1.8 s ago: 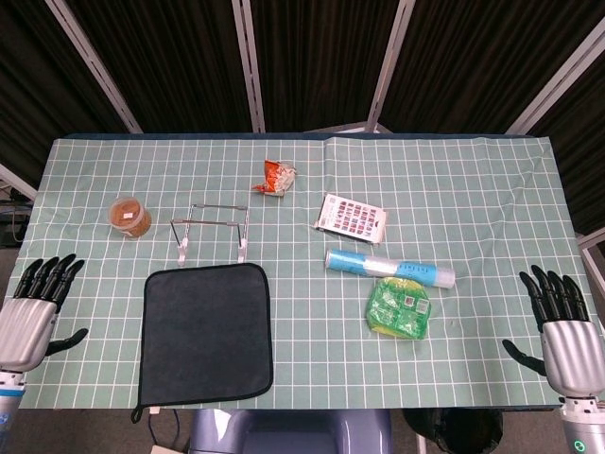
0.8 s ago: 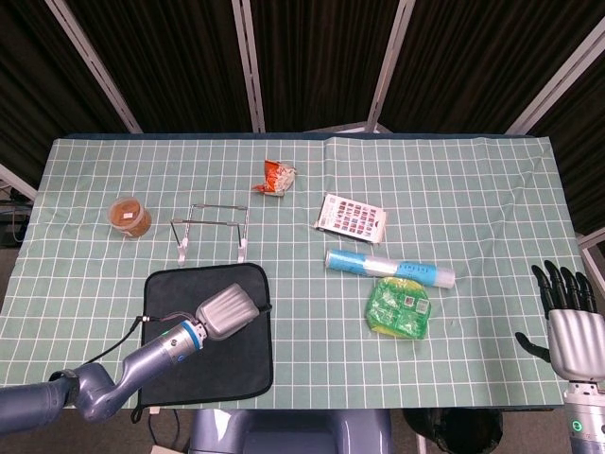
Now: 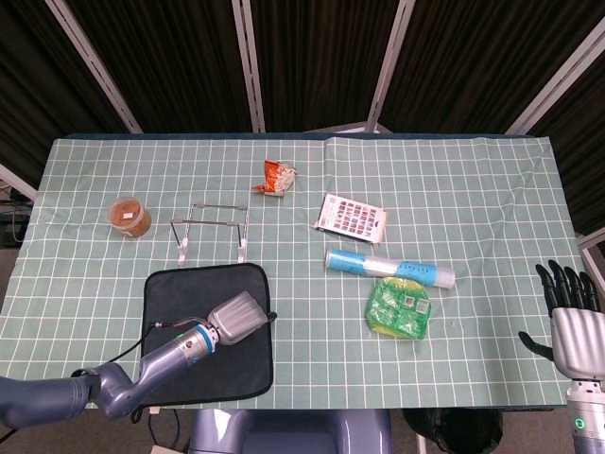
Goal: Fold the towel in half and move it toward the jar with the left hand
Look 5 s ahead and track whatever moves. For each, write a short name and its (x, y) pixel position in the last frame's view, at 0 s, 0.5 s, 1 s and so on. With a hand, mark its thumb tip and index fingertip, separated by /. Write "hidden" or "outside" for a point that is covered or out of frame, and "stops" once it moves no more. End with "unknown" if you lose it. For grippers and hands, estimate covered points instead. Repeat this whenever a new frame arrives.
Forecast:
black and blue towel: (206, 334) (206, 334) (205, 334) (205, 334) (204, 334) (203, 334) (202, 334) (192, 336) (181, 338) (175, 340) (170, 338)
left hand: (261, 324)/(275, 316) (262, 323)/(274, 316) (261, 323)/(272, 316) (263, 323)/(275, 316) (264, 323)/(274, 317) (260, 321)/(270, 316) (254, 320)/(264, 314) (221, 325)/(230, 319) (185, 334)/(194, 328) (160, 339)/(170, 332) (148, 336)/(157, 330)
right hand: (520, 333)/(538, 266) (520, 333)/(538, 266) (520, 333)/(537, 266) (521, 334)/(538, 267) (520, 334)/(537, 267) (519, 335)/(535, 267) (518, 336)/(533, 268) (513, 339)/(527, 271) (509, 340)/(519, 273) (505, 341)/(514, 274) (504, 341)/(513, 274)

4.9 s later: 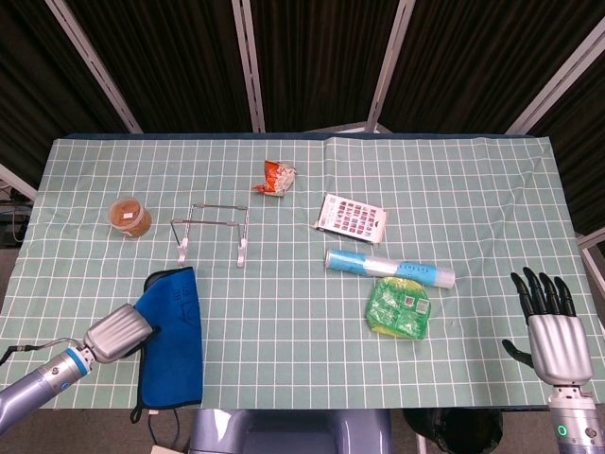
left hand: (148, 337)/(158, 330) (147, 334)/(156, 327) (135, 332)/(158, 307) (125, 310)/(146, 282) (132, 294)/(146, 272) (147, 293)/(162, 269) (158, 288)/(168, 270) (160, 287)/(168, 271) (161, 285)/(168, 273) (160, 279)/(167, 270) (159, 276)/(166, 265)

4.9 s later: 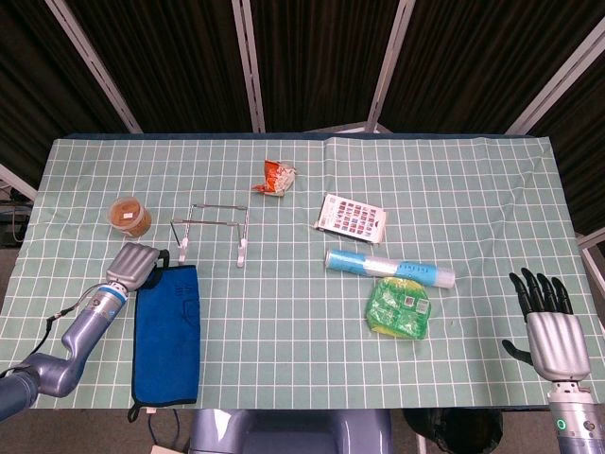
black and blue towel: (166, 337) (166, 337) (166, 337) (166, 337) (167, 337) (167, 338) (171, 328) (184, 291) (193, 247) (199, 223) (202, 218)
left hand: (160, 274)/(165, 266) (158, 281)/(166, 264) (162, 282)/(169, 267) (163, 281)/(170, 268) (163, 282)/(167, 274) (161, 284)/(166, 275) (159, 277)/(165, 268) (162, 250)/(167, 241) (173, 210)/(179, 201) (182, 180)/(188, 171) (193, 173)/(199, 164)
right hand: (504, 341)/(511, 274) (503, 342)/(511, 275) (502, 342)/(509, 276) (501, 342)/(508, 276) (501, 343)/(508, 276) (501, 343)/(508, 276) (501, 343)/(509, 276) (503, 343)/(513, 275) (507, 340)/(519, 272) (511, 338)/(524, 270) (515, 337)/(528, 270)

